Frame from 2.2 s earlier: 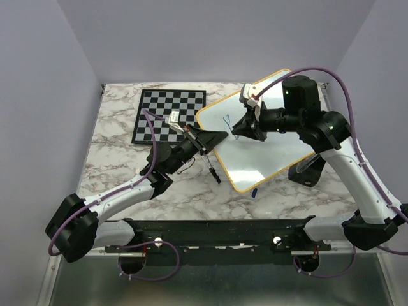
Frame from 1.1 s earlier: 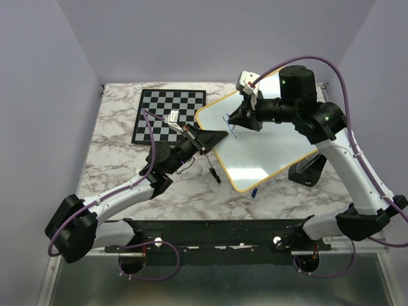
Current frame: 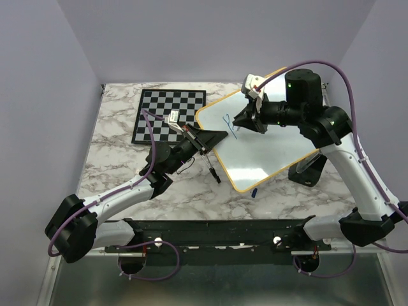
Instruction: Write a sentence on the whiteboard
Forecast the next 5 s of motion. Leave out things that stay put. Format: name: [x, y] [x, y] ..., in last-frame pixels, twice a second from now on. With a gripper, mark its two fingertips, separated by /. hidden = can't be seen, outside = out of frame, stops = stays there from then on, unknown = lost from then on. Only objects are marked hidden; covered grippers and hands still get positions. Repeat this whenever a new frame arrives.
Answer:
blue whiteboard marker: [242, 124] [237, 119] [242, 113] [242, 112] [243, 111] [244, 110] [247, 112] [251, 112] [255, 105] stops
robot's right gripper: [234, 121]/[234, 119] [230, 117]/[231, 115] [234, 110]/[235, 108] [235, 109]/[236, 107] [238, 118]/[239, 116] [239, 108]/[240, 106] [240, 110]/[241, 108] [246, 106]/[247, 104] [250, 100]/[251, 98] stops

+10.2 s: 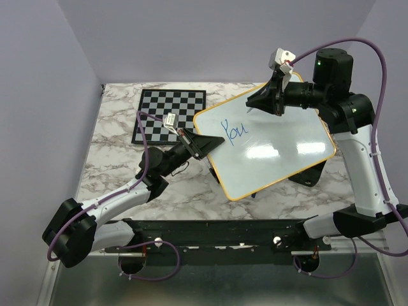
blue whiteboard marker: [254, 105] [255, 107] [255, 111] [256, 115] [257, 115] [259, 112] [260, 113] [260, 108] [262, 105] [266, 104] [266, 103]
robot's right gripper: [247, 101]/[248, 99] [248, 105]/[249, 103] [248, 107]/[249, 105] [251, 116]/[252, 114] [249, 110]/[250, 108] [252, 105]/[253, 103] [254, 113]/[255, 111] [252, 103]/[254, 101] [256, 108]/[257, 106] [261, 104]/[263, 102] [260, 99]/[261, 97]

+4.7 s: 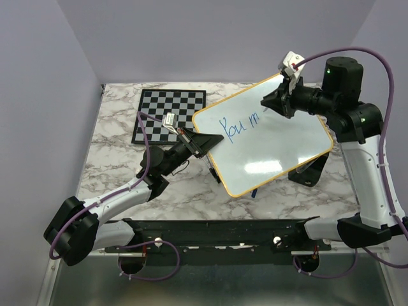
blue whiteboard marker: [268, 104] [264, 103] [261, 107] [265, 113] [265, 105] [267, 106] [270, 105] [268, 101] [270, 96] [269, 99] [272, 105]
robot's right gripper: [262, 101]/[263, 99] [258, 99]/[259, 97] [254, 104]/[255, 102] [259, 110]/[260, 108] [258, 100]/[259, 98] [261, 106]/[262, 104] [264, 98]/[266, 96] [261, 98]/[262, 96] [263, 92]/[265, 91] [262, 94]/[263, 93] [266, 106]/[267, 104]

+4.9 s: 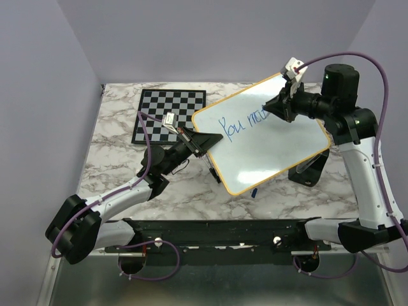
blue whiteboard marker: [271, 109] [275, 96] [274, 99] [273, 100] [273, 100] [273, 100] [272, 99] [271, 98] [271, 92] [272, 98] [275, 97]
robot's right gripper: [265, 105]/[266, 104] [269, 92]/[270, 90] [268, 95]/[269, 94] [267, 97]/[269, 95] [268, 96]/[270, 94] [266, 97]/[267, 96] [265, 98]/[266, 96] [265, 94]/[267, 92] [266, 88]/[267, 86] [265, 93]/[267, 92] [269, 95]/[271, 93]

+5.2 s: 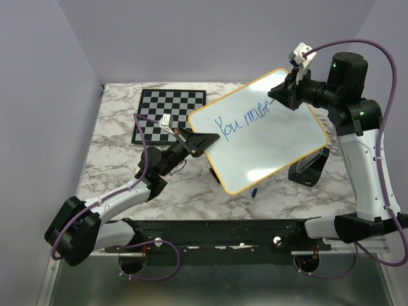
blue whiteboard marker: [276, 96] [277, 93] [278, 91] [279, 90] [280, 91] [281, 92] [282, 92] [283, 95] [284, 97] [282, 89] [285, 87]
robot's right gripper: [270, 92]/[271, 90] [272, 91]/[273, 89] [273, 88]/[275, 86] [270, 87]/[271, 85] [270, 96]/[271, 95] [276, 92]/[277, 91] [276, 84]/[277, 83] [277, 92]/[278, 91] [277, 94]/[279, 92] [275, 86]/[277, 84] [277, 84]/[278, 83]

